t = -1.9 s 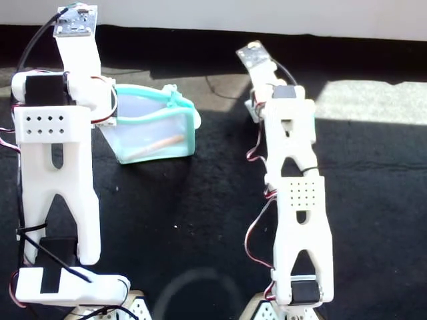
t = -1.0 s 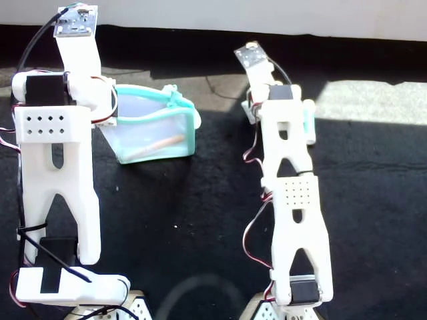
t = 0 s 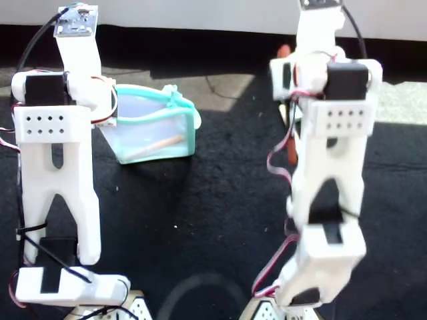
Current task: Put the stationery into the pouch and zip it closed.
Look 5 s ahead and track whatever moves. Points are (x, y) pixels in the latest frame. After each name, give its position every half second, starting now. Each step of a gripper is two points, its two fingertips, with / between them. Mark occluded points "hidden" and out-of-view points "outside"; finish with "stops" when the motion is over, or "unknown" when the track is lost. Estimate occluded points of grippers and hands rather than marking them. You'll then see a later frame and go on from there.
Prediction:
translucent pouch with mint trim: (151, 124) (155, 120) (163, 115) (163, 111) (162, 111) (162, 111) (162, 111) (161, 111) (158, 112) stops
red and black pen: (288, 105) (273, 196) (272, 230) (273, 233) (258, 191) (240, 138) (222, 85) (173, 27) (153, 50) (149, 70) (156, 81)
left gripper: (104, 116)/(108, 111) (111, 106)/(115, 101) (126, 96)/(130, 91) (126, 90)/(130, 86) (125, 89)/(129, 85) (125, 89)/(129, 85) (125, 89)/(129, 85) (123, 89)/(127, 84) (120, 92)/(124, 87) (119, 96)/(124, 92) (119, 96)/(124, 92)
right gripper: (286, 105)/(294, 104) (269, 196)/(277, 195) (267, 229)/(278, 226) (260, 209)/(275, 205) (245, 164)/(261, 159) (228, 115)/(245, 109) (211, 65)/(229, 58) (164, 0)/(188, 0) (141, 23)/(161, 15) (137, 47)/(154, 41) (147, 60)/(164, 54)

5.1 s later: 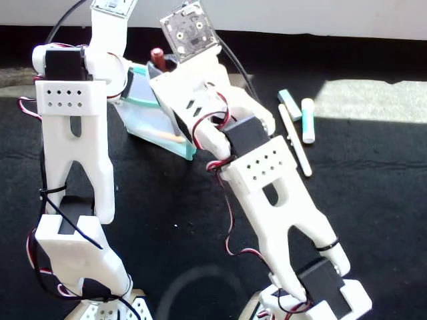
red and black pen: (157, 83) (145, 113) (144, 123) stops
white pen: (296, 141) hidden hidden (296, 141) (296, 141) (295, 141) (274, 137) (272, 171) (274, 207) (275, 212) (274, 209)
right gripper: (149, 63)/(166, 57) (170, 55)/(199, 44) (217, 33)/(239, 28) (288, 112)/(306, 111) (284, 133)/(301, 131) (288, 139)/(298, 136) (270, 133)/(278, 131) (268, 166)/(276, 164) (269, 201)/(278, 199) (266, 203)/(282, 199) (264, 187)/(279, 183)

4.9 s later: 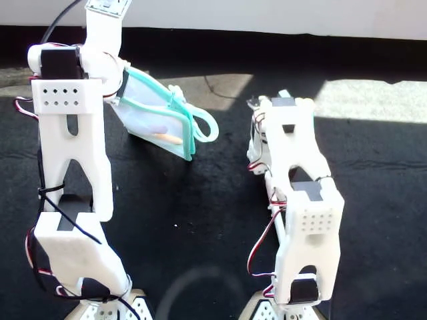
white pen: (275, 209) (270, 209) (269, 209) (271, 208) (264, 192) (221, 137) (178, 83) (152, 61) (151, 85) (152, 104) (152, 124)
right gripper: (266, 188)/(280, 184) (258, 185)/(272, 180) (257, 186)/(268, 181) (259, 185)/(267, 182) (252, 166)/(261, 163) (210, 107)/(224, 103) (168, 48)/(187, 44) (140, 24)/(161, 19) (164, 48)/(183, 45) (231, 69)/(249, 68) (297, 89)/(315, 91)

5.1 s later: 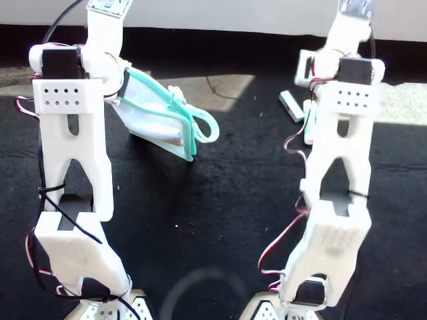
pale blue eraser: (290, 106) hidden hidden hidden hidden (276, 129) (278, 137) (272, 168) (268, 188) stops
right gripper: (310, 93)/(328, 96) (284, 111)/(303, 108) (284, 113)/(300, 107) (283, 115)/(295, 110) (274, 123)/(285, 119) (270, 129)/(282, 125) (272, 136)/(284, 134) (266, 169)/(278, 166) (260, 187)/(275, 182) (258, 182)/(273, 177) (262, 165)/(275, 161)

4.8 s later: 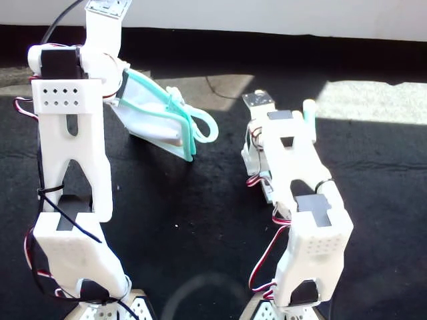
pale blue eraser: (267, 187) hidden (221, 68) (166, 60) (145, 64) (141, 82) hidden hidden hidden hidden hidden
right gripper: (258, 181)/(270, 177) (267, 142)/(282, 138) (228, 81)/(251, 75) (151, 55)/(173, 46) (130, 60)/(150, 52) (132, 79)/(154, 68) (159, 49)/(193, 39) (243, 38)/(278, 34) (293, 105)/(314, 106) (303, 122)/(318, 123) (304, 115)/(316, 116)

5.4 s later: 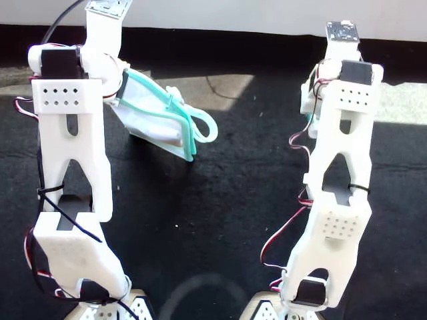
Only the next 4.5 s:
green and white glue stick: (314, 115) (294, 127) (279, 200) (278, 214) (276, 215) (259, 128) (197, 85) (148, 71) (147, 81) hidden
right gripper: (309, 113)/(321, 114) (288, 124)/(302, 123) (272, 197)/(286, 195) (269, 207)/(286, 204) (269, 200)/(283, 199) (246, 121)/(268, 116) (181, 78)/(207, 69) (132, 66)/(157, 54) (132, 81)/(157, 69) (135, 62)/(162, 51)

